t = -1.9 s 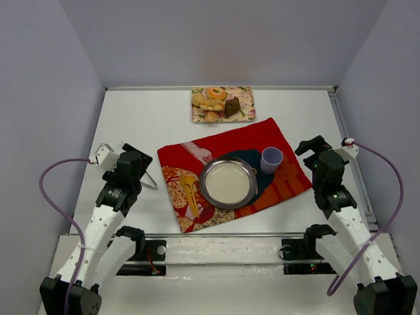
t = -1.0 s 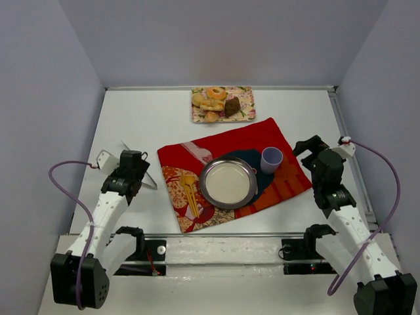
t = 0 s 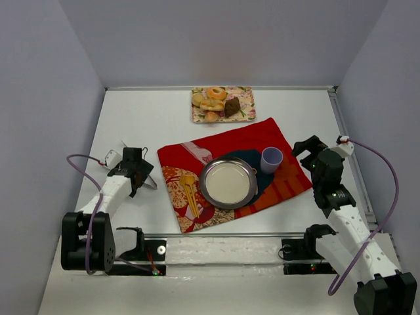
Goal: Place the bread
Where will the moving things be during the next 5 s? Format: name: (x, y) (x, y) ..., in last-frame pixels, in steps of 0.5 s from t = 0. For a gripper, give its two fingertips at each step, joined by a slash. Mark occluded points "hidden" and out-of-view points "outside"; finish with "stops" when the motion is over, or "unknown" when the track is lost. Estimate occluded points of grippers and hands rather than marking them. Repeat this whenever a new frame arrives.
metal tongs: (133, 167) (133, 167) (133, 167) (133, 167) (138, 171) (147, 148) (174, 132) (195, 127) (198, 124) stops
robot's left gripper: (134, 188)/(147, 171) (135, 182)/(147, 165) (133, 181)/(145, 164) (132, 181)/(143, 166) (136, 182)/(145, 171) (138, 156)/(146, 147) (174, 144)/(183, 140) (190, 136)/(199, 132) (193, 131)/(202, 126) stops

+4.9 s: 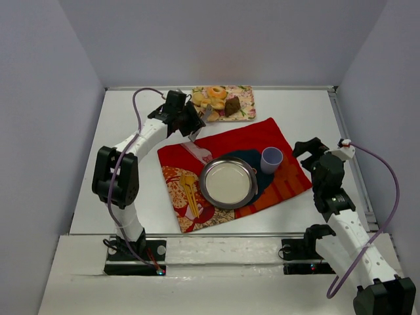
metal tongs: (200, 123) (203, 127) (203, 125) (201, 122) (200, 123) (215, 163) (219, 193) (214, 198) (203, 187) (172, 165) (144, 162)
oval bread roll: (213, 116) (212, 115) (210, 112) (207, 110) hidden hidden (240, 170) (233, 180) (233, 182) stops
robot's left gripper: (196, 130)/(205, 125) (197, 137)/(207, 135) (196, 132)/(206, 130) (202, 129)/(202, 129) (203, 128)/(204, 128) (208, 154)/(210, 154) (216, 201)/(218, 202) (207, 204)/(219, 205) (200, 200)/(210, 201) (165, 167)/(173, 162) (136, 168)/(142, 163)

